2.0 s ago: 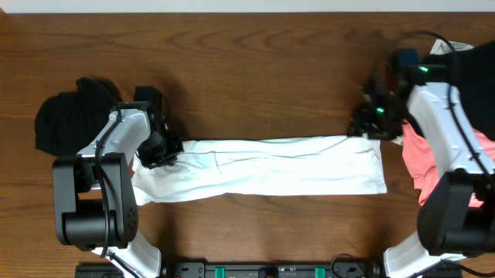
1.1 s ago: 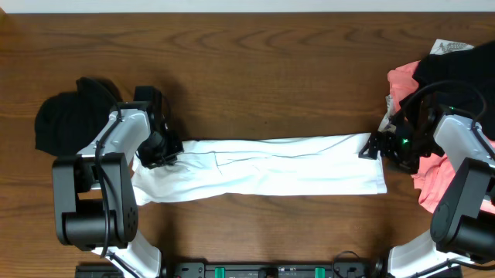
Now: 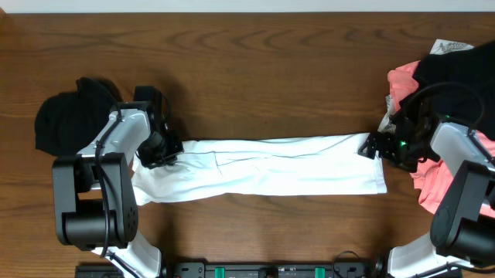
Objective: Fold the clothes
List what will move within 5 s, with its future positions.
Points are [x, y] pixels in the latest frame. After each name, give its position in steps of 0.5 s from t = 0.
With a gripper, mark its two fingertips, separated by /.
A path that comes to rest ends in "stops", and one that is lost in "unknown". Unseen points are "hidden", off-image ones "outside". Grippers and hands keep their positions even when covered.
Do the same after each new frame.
white T-shirt with green print: [258, 168] [258, 168] [258, 168] [257, 168] [257, 168] [269, 166] [288, 162] [291, 162] [274, 166] [267, 166] [265, 167]
robot's left gripper: [172, 162]/[172, 162] [172, 162]/[172, 162] [172, 162]/[172, 162] [170, 162]/[171, 162] [170, 164]/[170, 163] [168, 157]/[179, 154] [164, 148]/[177, 144] stops
robot's right gripper: [360, 152]/[386, 162] [353, 153]/[376, 165] [352, 152]/[374, 164] [361, 164]/[361, 164] [364, 158]/[364, 158] [380, 142]/[380, 142] [408, 136]/[408, 136] [385, 136]/[385, 136] [336, 140]/[336, 140] [312, 148]/[312, 148] [302, 149]/[302, 149]

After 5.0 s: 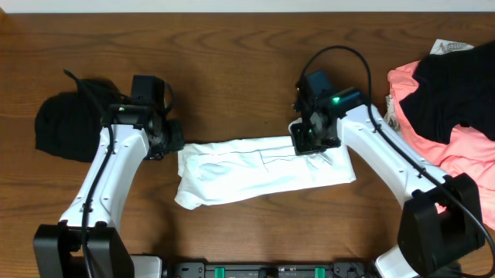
white T-shirt with green print: [265, 167] [264, 167] [265, 166] [265, 166] [265, 166] [265, 166] [265, 166] [266, 166] [267, 166] [243, 166] [208, 162]
robot's left gripper: [164, 146]/[177, 142] [164, 146]/[177, 142] [164, 146]/[177, 142] [163, 146]/[178, 142] [160, 151]/[184, 145] [177, 162]/[200, 156] [176, 168]/[200, 162] [178, 171]/[201, 164] [198, 172]/[199, 172] [186, 172]/[187, 171] [131, 165]/[132, 165]
robot's right gripper: [302, 149]/[302, 149] [295, 151]/[301, 151] [294, 151]/[302, 150] [290, 155]/[296, 154] [287, 157]/[295, 156] [288, 158]/[295, 157] [288, 158]/[295, 157] [288, 159]/[296, 158] [288, 159]/[296, 158] [285, 155]/[296, 153] [302, 123]/[315, 122]

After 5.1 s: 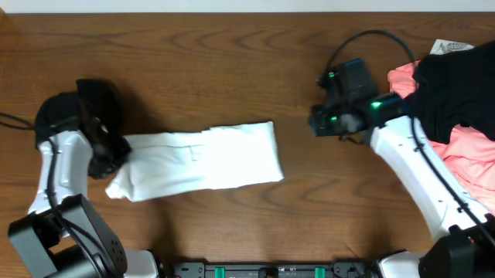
white T-shirt with green print: [197, 160] [183, 151] [199, 151] [215, 152] [228, 153] [239, 154] [239, 154] [239, 155] [241, 156] [245, 157] [251, 160]
robot's left gripper: [121, 158]/[122, 158] [117, 143]/[118, 142] [172, 136]/[173, 135] [210, 136]/[210, 136] [211, 132]/[212, 132] [206, 131]/[207, 131] [205, 132]/[206, 132] [216, 135]/[217, 134] [238, 142]/[239, 142] [244, 146]/[244, 146] [256, 153]/[257, 153]
robot's right gripper: [314, 122]/[327, 122] [334, 119]/[347, 120] [338, 120]/[352, 121] [338, 120]/[352, 121] [338, 127]/[350, 127] [304, 155]/[314, 155] [290, 163]/[299, 163] [280, 162]/[289, 162] [280, 162]/[289, 162] [290, 157]/[298, 157] [301, 147]/[309, 148]

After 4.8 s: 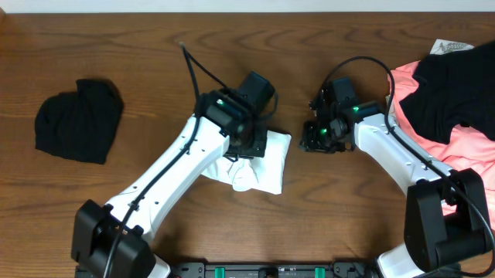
robot's left gripper: [250, 150]/[251, 150] [259, 153]/[264, 154] [277, 153]/[290, 156] [232, 131]/[244, 132] [166, 120]/[178, 116] [160, 120]/[174, 115] stops
robot's right gripper: [299, 145]/[308, 146] [302, 148]/[311, 149] [306, 149]/[315, 150] [310, 146]/[318, 146] [260, 121]/[263, 119] [222, 147]/[226, 146] [230, 160]/[236, 161] [229, 160]/[235, 161] [234, 127]/[241, 126] [256, 149]/[266, 148] [252, 156]/[261, 156]

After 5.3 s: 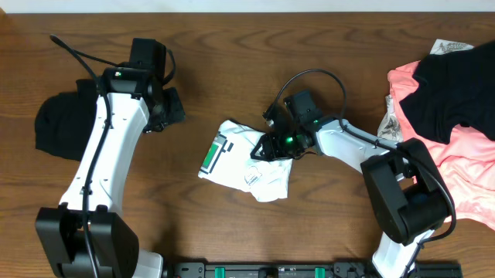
white T-shirt with green print: [248, 161] [248, 161] [248, 161] [248, 161] [225, 148] [223, 147] [223, 147] [222, 147] [210, 134] [205, 125] [204, 124]
robot's right gripper: [252, 156]/[261, 156] [260, 143]/[268, 139] [286, 176]/[293, 172] [282, 190]/[290, 186] [247, 172]/[255, 169] [240, 177]/[248, 174] [260, 187]/[269, 183] [260, 186]/[266, 183] [228, 166]/[234, 162] [215, 160]/[223, 154] [239, 167]/[247, 160]

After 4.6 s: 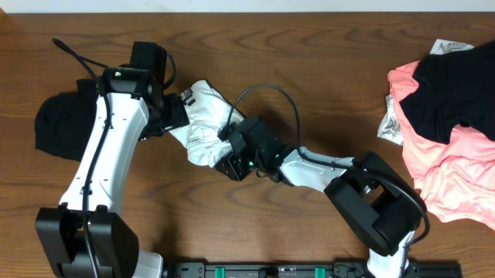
robot's left gripper: [155, 129]/[181, 121] [149, 122]/[173, 108] [155, 134]/[170, 116] [159, 133]/[173, 116] [160, 135]/[175, 118] [166, 135]/[179, 118] [178, 129]/[192, 114] [181, 142]/[194, 124] [189, 139]/[200, 119] [192, 138]/[199, 125] [196, 136]/[197, 135]
robot's right gripper: [217, 168]/[226, 161] [238, 153]/[246, 146] [231, 118]/[235, 115] [230, 136]/[233, 133] stops

